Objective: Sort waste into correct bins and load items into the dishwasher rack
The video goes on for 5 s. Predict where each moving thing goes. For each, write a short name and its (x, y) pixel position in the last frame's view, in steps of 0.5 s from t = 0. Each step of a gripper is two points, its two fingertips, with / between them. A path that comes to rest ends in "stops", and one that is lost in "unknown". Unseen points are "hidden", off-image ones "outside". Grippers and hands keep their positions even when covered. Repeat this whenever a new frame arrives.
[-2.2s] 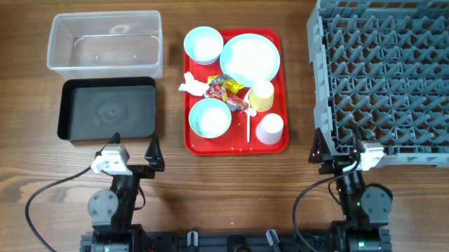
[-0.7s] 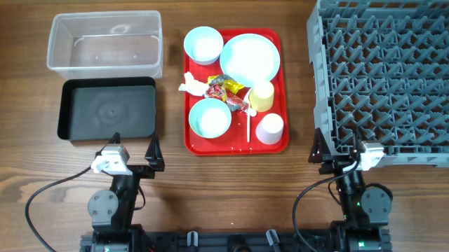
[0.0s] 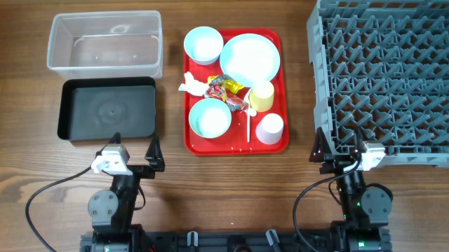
green bowl: (210, 118) (210, 118) (210, 118) (210, 118) (210, 118) (210, 118) (210, 117) (210, 116) (149, 78) (106, 90) (116, 101)
white rice: (213, 121) (213, 121) (213, 121) (213, 121) (213, 121) (213, 121) (213, 121) (213, 121) (150, 84) hidden hidden
robot's left gripper: (120, 133)/(155, 134) (121, 127)/(157, 127) (155, 72)/(191, 71) (172, 73)/(205, 70) (216, 102)/(245, 113) (224, 124)/(241, 132) (234, 125)/(235, 125) (231, 122)/(231, 122) (167, 73)/(167, 73) (113, 78)/(113, 78) (118, 93)/(118, 93)
robot's right gripper: (319, 128)/(354, 127) (319, 128)/(354, 127) (317, 129)/(351, 128) (315, 116)/(348, 118) (304, 101)/(337, 100) (307, 106)/(327, 105) (307, 106)/(327, 106) (300, 106)/(333, 106) (300, 106)/(333, 106) (300, 107)/(332, 107) (298, 109)/(329, 110)

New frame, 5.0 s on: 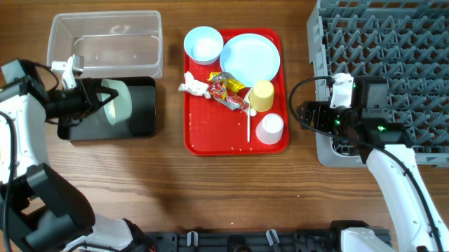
green bowl: (116, 101) (112, 99) (107, 94) (106, 93) (107, 94) (139, 99) (178, 105) (210, 112) stops
robot's left gripper: (118, 93)/(118, 93) (110, 93)/(110, 93) (94, 89)/(94, 89) (95, 88)/(95, 88) (95, 88)/(95, 88) (94, 87)/(94, 87) (164, 78)/(164, 78) (225, 119)/(226, 119) (213, 112)/(242, 127) (178, 72)/(206, 78) (187, 85)/(208, 89)

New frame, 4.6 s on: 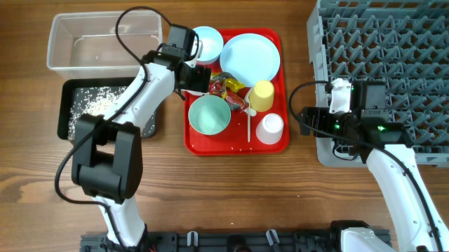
crumpled white napkin: (194, 85) (194, 85) (194, 85) (163, 74) (127, 63) (120, 60) (120, 60) (120, 60) hidden (120, 60) (120, 60)
yellow wrapper: (227, 83) (227, 83) (227, 83) (227, 83) (227, 83) (227, 83) (228, 83) (229, 81) (202, 48) (155, 50) (138, 66)
red wrapper: (227, 96) (228, 97) (228, 99) (228, 99) (228, 99) (228, 99) (228, 99) (233, 103) (235, 108) stops
robot's left gripper: (182, 77)/(207, 82) (190, 85)/(206, 89) (198, 85)/(198, 85) (185, 50)/(185, 50) (105, 12)/(123, 10) (168, 44)/(196, 49) (209, 78)/(235, 86) (223, 83)/(223, 83) (208, 50)/(208, 50) (121, 27)/(127, 27) (163, 47)/(194, 52)

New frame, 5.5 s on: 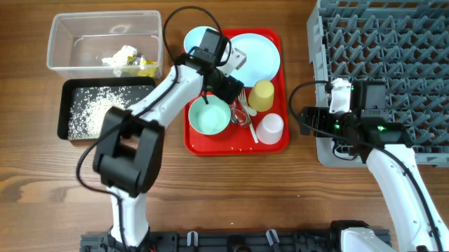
red wrapper: (235, 109) (236, 107) (239, 104) (185, 71) (131, 38) (123, 36) stops
robot's left gripper: (219, 78)/(239, 93) (227, 92)/(232, 96) (231, 90)/(231, 90) (202, 42)/(202, 42) (92, 25)/(121, 21) (131, 50)/(162, 46) (112, 69)/(144, 61) stops
robot's right gripper: (298, 117)/(329, 118) (298, 117)/(329, 118) (298, 117)/(329, 118) (298, 117)/(329, 118) (298, 116)/(329, 117) (286, 107)/(315, 107) (199, 99)/(230, 90) (221, 118)/(230, 116) (227, 118)/(227, 118) (272, 51)/(272, 51) (369, 13)/(370, 13)

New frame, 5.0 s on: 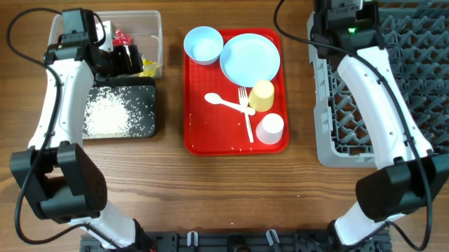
green bowl: hidden (358, 1) hidden hidden (371, 14) hidden (340, 38) (337, 38) stops
robot's right gripper: (369, 13)/(370, 13) outside outside (376, 3)/(376, 3) (378, 8)/(378, 7) (351, 24)/(366, 16) (320, 34)/(339, 20) (285, 26)/(316, 13) (204, 38)/(230, 31) (207, 51)/(224, 48) (213, 53)/(220, 52)

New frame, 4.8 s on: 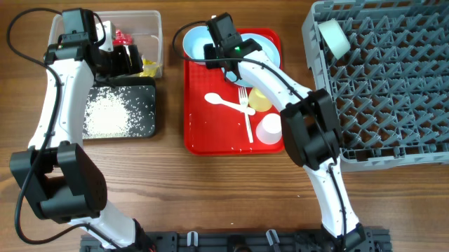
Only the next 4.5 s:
light blue bowl: (202, 45) (201, 55) (226, 22) hidden (384, 59) (381, 64) (366, 70) (345, 76) (340, 78) (340, 78)
robot's right gripper: (210, 54)/(221, 53) (219, 49)/(220, 49) (256, 12)/(256, 12) (378, 49)/(378, 49) (402, 26)/(402, 26) (385, 60)/(385, 60) (364, 57)/(364, 57) (329, 58)/(336, 56) (283, 42)/(314, 35) (256, 64)/(278, 67)

